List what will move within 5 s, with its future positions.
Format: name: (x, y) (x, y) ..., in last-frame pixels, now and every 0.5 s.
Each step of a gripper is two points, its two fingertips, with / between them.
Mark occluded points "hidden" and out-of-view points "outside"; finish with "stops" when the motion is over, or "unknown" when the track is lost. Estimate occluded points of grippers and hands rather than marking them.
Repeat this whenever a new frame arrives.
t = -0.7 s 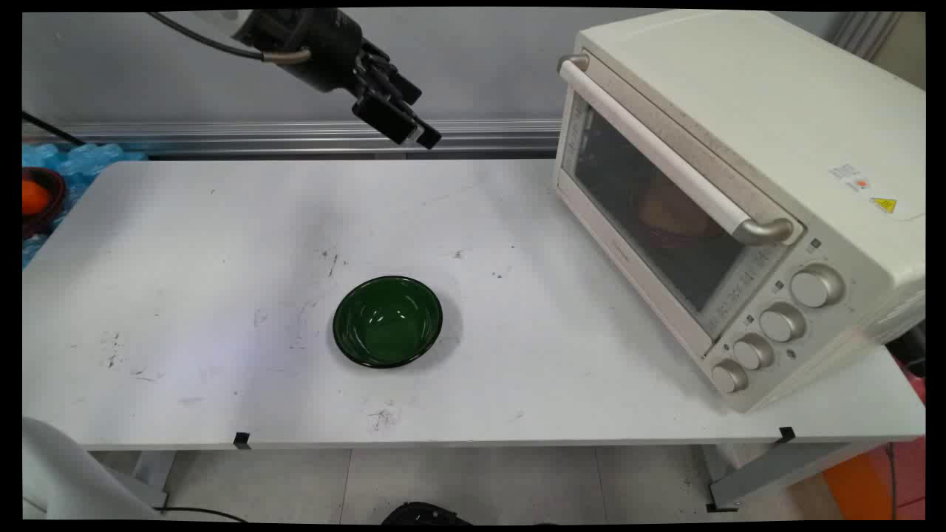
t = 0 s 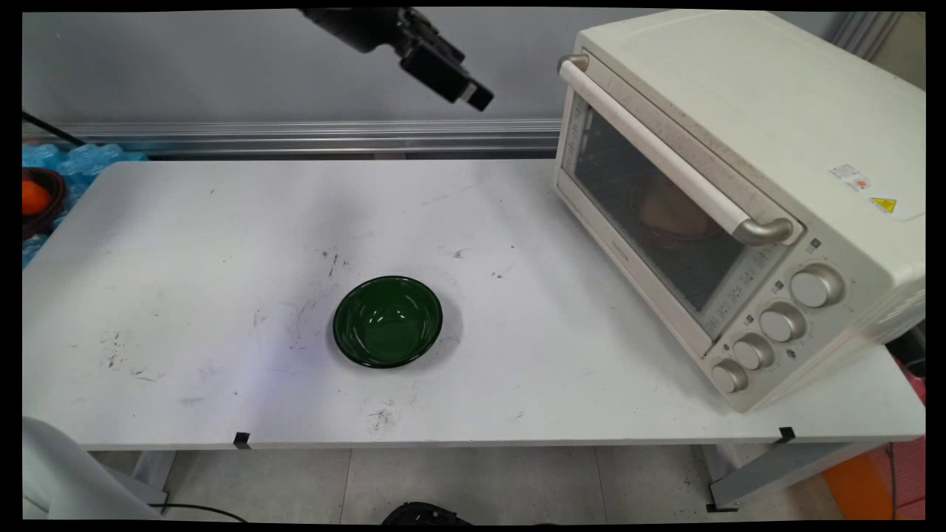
toaster oven glass door with handle: (659, 199) (659, 199) (659, 199) (659, 199) (659, 199) (659, 200) (651, 204) (643, 209) (625, 220) (609, 231) (600, 238)
black robot gripper: (485, 103)/(460, 61) (547, 93)/(520, 53) (605, 85)/(577, 48) (633, 81)/(614, 52) (631, 85)/(623, 68) (630, 107)/(622, 94) (620, 119)/(611, 107) (608, 131)/(599, 120) (570, 152)/(562, 141) (542, 174)/(534, 161) (530, 191)/(522, 177)

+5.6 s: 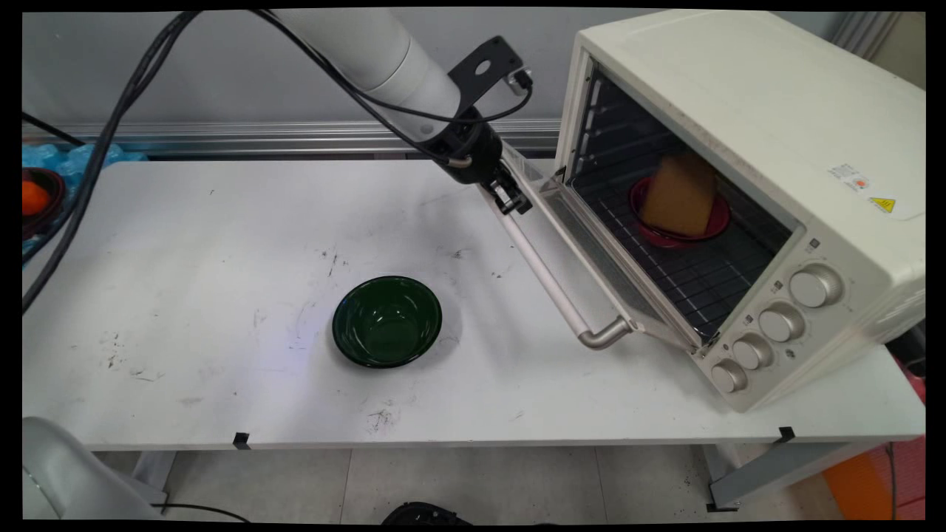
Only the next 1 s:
toaster oven glass door with handle: (591, 245) (580, 253) (571, 262)
black robot gripper: (520, 210)/(511, 195) (503, 221)/(494, 206) (485, 233)/(475, 219)

